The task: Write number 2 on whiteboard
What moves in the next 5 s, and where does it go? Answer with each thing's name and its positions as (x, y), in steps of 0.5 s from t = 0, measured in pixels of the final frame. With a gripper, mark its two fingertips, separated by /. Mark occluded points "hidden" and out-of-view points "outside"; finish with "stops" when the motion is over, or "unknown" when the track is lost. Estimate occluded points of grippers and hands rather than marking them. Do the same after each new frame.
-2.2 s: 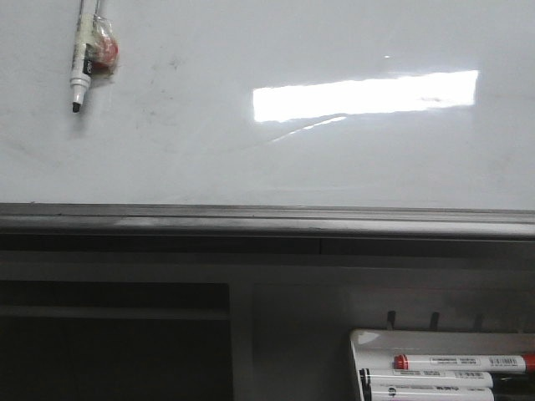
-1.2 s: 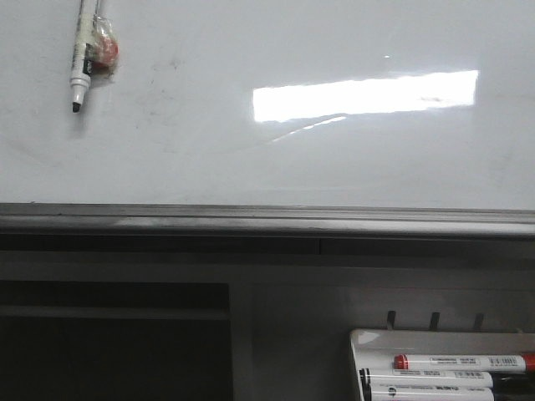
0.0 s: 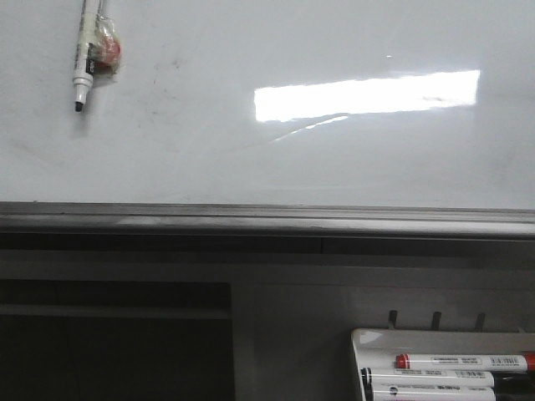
white marker with taped red magnet: (87, 46) (87, 46) (89, 45) (96, 42) (98, 27) (90, 8) hidden hidden hidden hidden hidden
left gripper: outside (105, 41)/(51, 49) (114, 58)/(66, 64) (118, 70)/(80, 73) (110, 53)/(78, 53) (102, 29)/(69, 29) outside outside outside outside outside

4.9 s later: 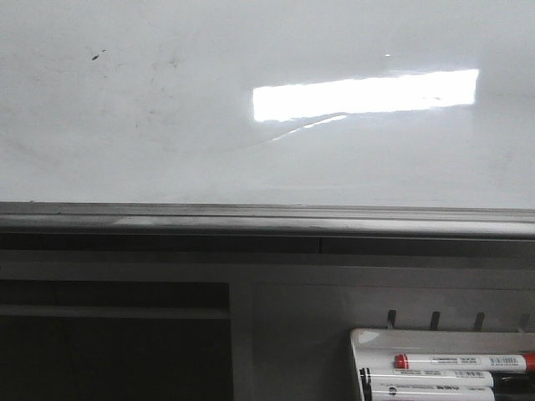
white marker with taped red magnet: hidden hidden hidden (256, 7) (269, 23) (336, 14) (363, 64) (390, 114) (465, 103) (493, 56) hidden
right gripper: outside outside outside outside (270, 30)/(293, 32) (342, 11)/(365, 12) (368, 58)/(392, 59) (394, 104)/(419, 105) (474, 91)/(498, 94) (508, 42)/(530, 48) outside

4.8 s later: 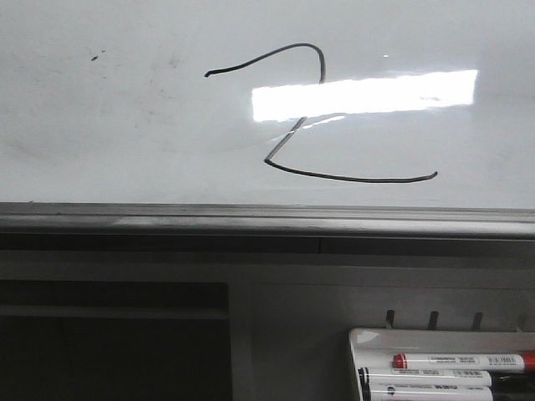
white marker with taped red magnet: hidden hidden hidden hidden hidden (53, 0) (101, 27) (144, 41) (165, 35) (168, 47) (162, 51)
left gripper: outside outside outside outside outside outside (140, 70)/(109, 74) (153, 66)/(121, 72) (175, 58)/(141, 68) (188, 61)/(155, 71) (201, 51)/(171, 62)

